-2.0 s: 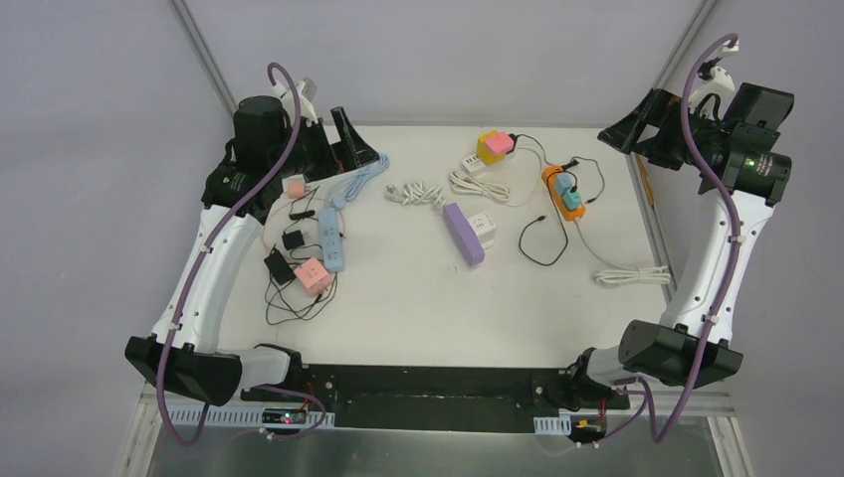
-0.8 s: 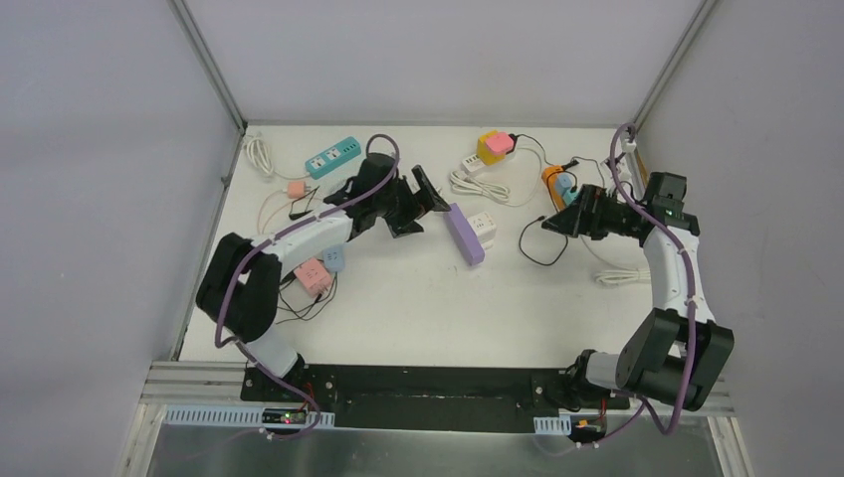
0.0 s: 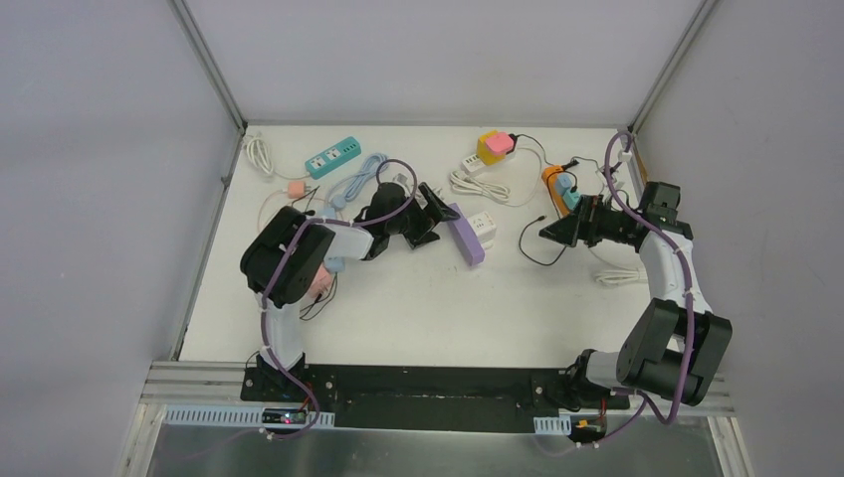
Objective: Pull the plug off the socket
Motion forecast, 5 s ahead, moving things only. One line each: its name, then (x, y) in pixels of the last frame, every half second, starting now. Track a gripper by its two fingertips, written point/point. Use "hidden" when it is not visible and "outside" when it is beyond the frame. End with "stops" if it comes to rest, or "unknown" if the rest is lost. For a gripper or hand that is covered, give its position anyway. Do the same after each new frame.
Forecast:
white cube adapter: (483, 225) (483, 225) (483, 225) (484, 227) (488, 231) (494, 232) (497, 227) (499, 218) (495, 220) (488, 230) (490, 227)
bundled white cord of the purple strip: (414, 194) (414, 194) (414, 194) (415, 194) (419, 194) (437, 193) (450, 192) (459, 192) stops
robot's left gripper: (441, 234)/(460, 217) (447, 225)/(461, 208) (455, 221)/(463, 206) (460, 220)/(466, 209) (467, 218)/(471, 211) (483, 212)/(485, 206) (487, 213)/(487, 203) (491, 205)/(490, 194) (490, 206)/(490, 195) (485, 216)/(485, 204) (467, 224)/(468, 201)
robot's right gripper: (541, 231)/(556, 229) (540, 232)/(555, 230) (540, 234)/(554, 232) (539, 235)/(553, 234) (539, 236)/(553, 235) (521, 241)/(533, 231) (517, 223)/(527, 199) (505, 234)/(512, 206) (495, 234)/(498, 216) (485, 243)/(491, 226) (485, 240)/(493, 224)

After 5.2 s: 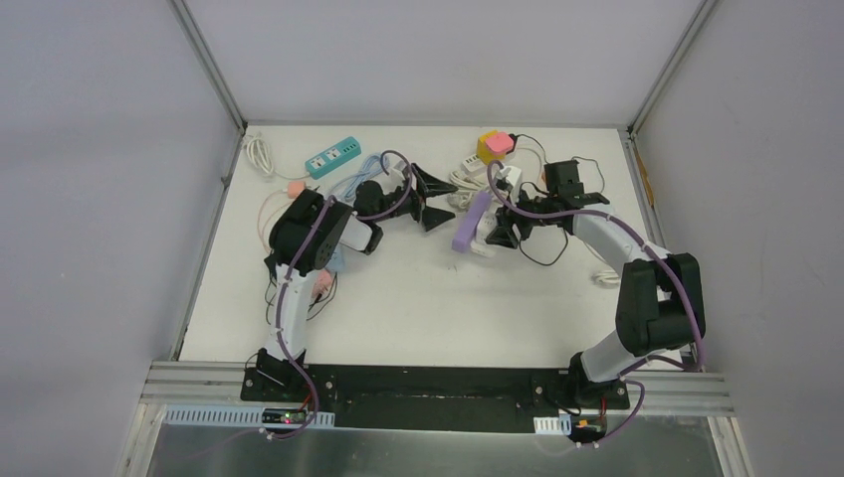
purple power strip: (471, 221) (488, 233) (497, 266) (498, 286) (501, 291) stops
white cube adapter: (491, 225) (508, 234) (514, 260) (508, 273) stops
flat white plug: (483, 248) (505, 255) (520, 275) (519, 289) (522, 292) stops
bundled white cord of the purple strip: (463, 199) (472, 202) (477, 212) hidden hidden (485, 225) stops
robot's left gripper: (455, 213)/(455, 191) (415, 198)/(423, 181) (354, 190)/(378, 185) (310, 206)/(344, 203) (307, 213)/(342, 209) (308, 204)/(343, 201) (367, 188)/(389, 194) (459, 256)/(470, 288) (482, 257)/(492, 291) (482, 255)/(493, 288) (498, 260)/(507, 293)
robot's right gripper: (487, 239)/(495, 223) (505, 244)/(513, 228) (518, 270)/(523, 253) (505, 286)/(507, 266) (502, 302)/(507, 271) (483, 284)/(490, 251) (509, 260)/(524, 234) (527, 273)/(548, 263) (520, 298)/(542, 281) stops

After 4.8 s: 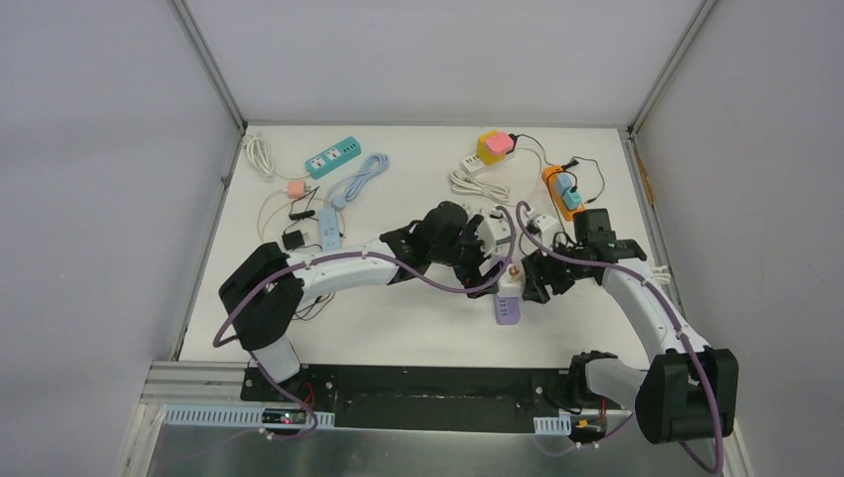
flat white plug: (527, 289) (527, 289) (529, 287) (527, 286) (526, 286) (525, 286) (528, 286) (538, 286) (544, 282) (552, 265) (550, 253)
robot's left gripper: (491, 257)/(501, 291) (508, 264)/(517, 296) (515, 271)/(521, 291) (511, 272)/(515, 291) (509, 272)/(513, 292) (507, 274)/(510, 293) (499, 280)/(502, 299) (496, 280)/(498, 300) (491, 271)/(498, 299) (485, 245)/(498, 276) (467, 229)/(486, 236)
robot's right gripper: (523, 295)/(541, 282) (522, 296)/(537, 285) (526, 294)/(533, 290) (537, 287)/(551, 278) (526, 287)/(530, 275) (528, 282)/(529, 278) (528, 288)/(529, 283) (541, 291)/(541, 287) (548, 286)/(549, 283) (552, 273)/(554, 269) (553, 244)/(555, 244)

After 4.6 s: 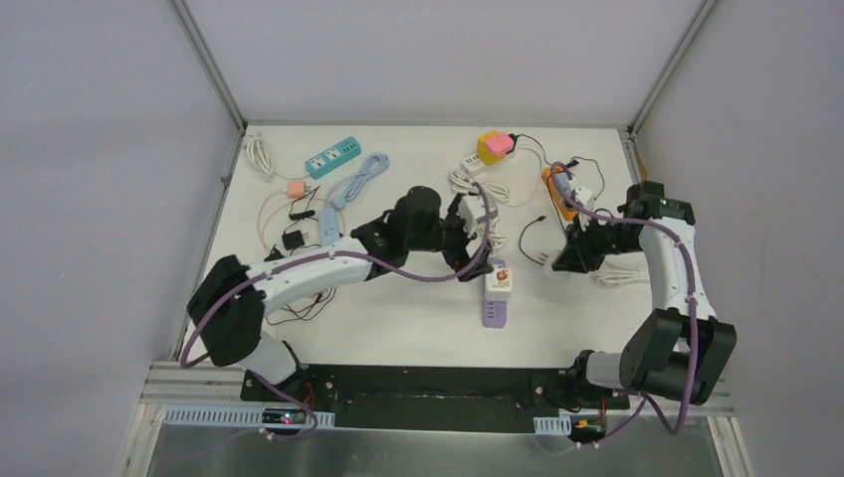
flat white plug: (553, 262) (549, 251) (546, 241) (544, 232) (547, 231) (540, 229) (530, 225) (529, 224) (529, 224) (505, 226) (463, 229)
robot's left gripper: (481, 237)/(496, 268) (469, 234)/(486, 238) (470, 229)/(488, 223) (465, 234)/(482, 227) (455, 232)/(468, 217) (492, 234)/(500, 219) (514, 230)/(518, 218) (522, 230)/(524, 224) (521, 228)/(522, 227) (508, 235)/(508, 234) (455, 231)/(457, 230)
robot's right gripper: (554, 266)/(556, 263) (551, 243)/(553, 244) (540, 228)/(539, 230) (547, 227)/(547, 229) (549, 228)/(549, 230) (536, 224)/(536, 227) (527, 221)/(527, 224) (523, 221)/(523, 223) (523, 220)/(523, 222) (523, 216)/(521, 231) (543, 216)/(543, 226)

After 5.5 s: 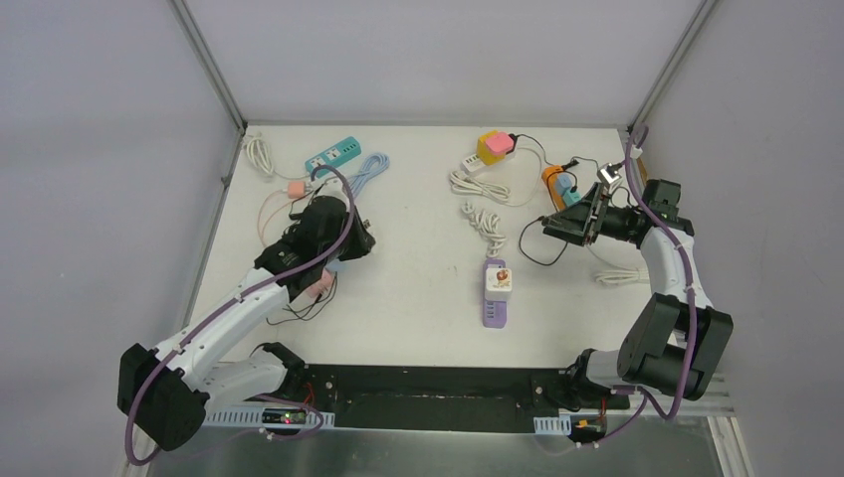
robot's left gripper: (371, 239)/(374, 238) (328, 231)/(331, 230) (305, 231)/(308, 230) (302, 231)/(305, 230) (303, 236)/(306, 234) (292, 240)/(312, 230) (306, 227)/(333, 213) (365, 236)/(388, 228) (399, 240)/(421, 231) (416, 248)/(438, 239) (416, 248)/(438, 239)
robot's right gripper: (543, 221)/(544, 229) (544, 221)/(545, 229) (545, 221)/(546, 229) (545, 222)/(546, 229) (545, 222)/(546, 230) (545, 222)/(546, 230) (545, 222)/(546, 230) (544, 224)/(545, 232) (531, 242)/(537, 235) (504, 280)/(508, 251) (499, 292)/(501, 260)

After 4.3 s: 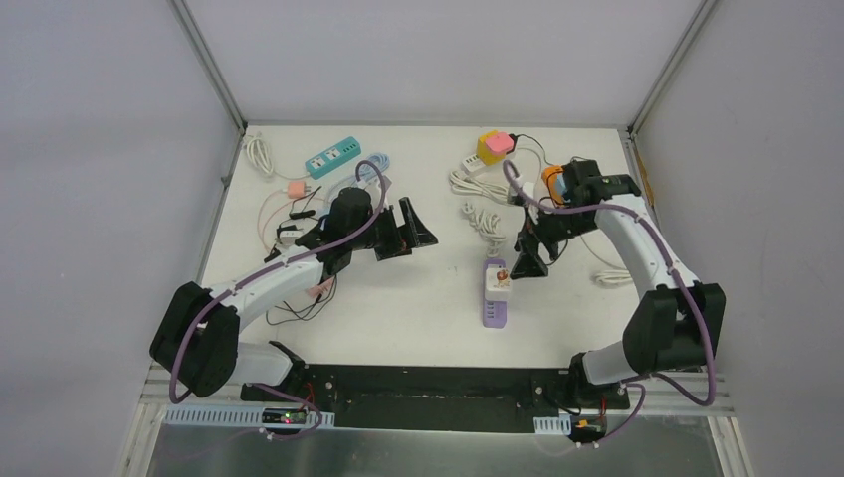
purple power strip: (494, 293) (494, 293) (494, 293) (493, 290) (489, 279) (488, 270) stops
white cube adapter: (498, 282) (497, 283) (496, 284) (495, 282) (495, 269) (498, 259) (501, 257) (501, 258) (501, 260) stops
bundled white cord of the purple strip: (484, 224) (484, 224) (484, 224) (485, 222) (488, 214) (493, 207) stops
robot's left gripper: (415, 248)/(438, 239) (416, 246)/(438, 237) (414, 252)/(437, 242) (418, 257)/(438, 245) (439, 277)/(457, 263) (461, 280)/(476, 266) (478, 283)/(489, 269) (486, 277)/(489, 272) stops
robot's right gripper: (511, 275)/(515, 250) (500, 290)/(502, 258) (496, 297)/(498, 266) (495, 296)/(495, 275) (491, 279)/(499, 263) (492, 261)/(504, 250) (492, 258)/(505, 249) (493, 257)/(505, 248) (496, 258)/(508, 248) (492, 261)/(505, 249) (492, 264)/(505, 252)

